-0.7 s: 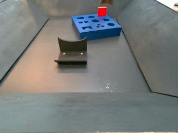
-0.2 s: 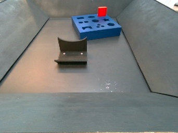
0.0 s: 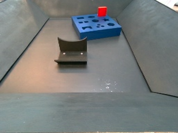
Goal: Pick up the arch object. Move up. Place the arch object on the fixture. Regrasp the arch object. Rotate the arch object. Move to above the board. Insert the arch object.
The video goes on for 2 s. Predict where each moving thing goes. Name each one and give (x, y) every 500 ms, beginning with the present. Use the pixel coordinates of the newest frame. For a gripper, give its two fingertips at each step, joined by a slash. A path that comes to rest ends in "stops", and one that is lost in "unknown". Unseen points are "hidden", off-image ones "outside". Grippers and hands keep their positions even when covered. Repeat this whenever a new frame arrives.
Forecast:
brown arch peg: hidden hidden (90, 3) (84, 10) (85, 13)
gripper: outside outside outside outside (80, 5)/(87, 4)

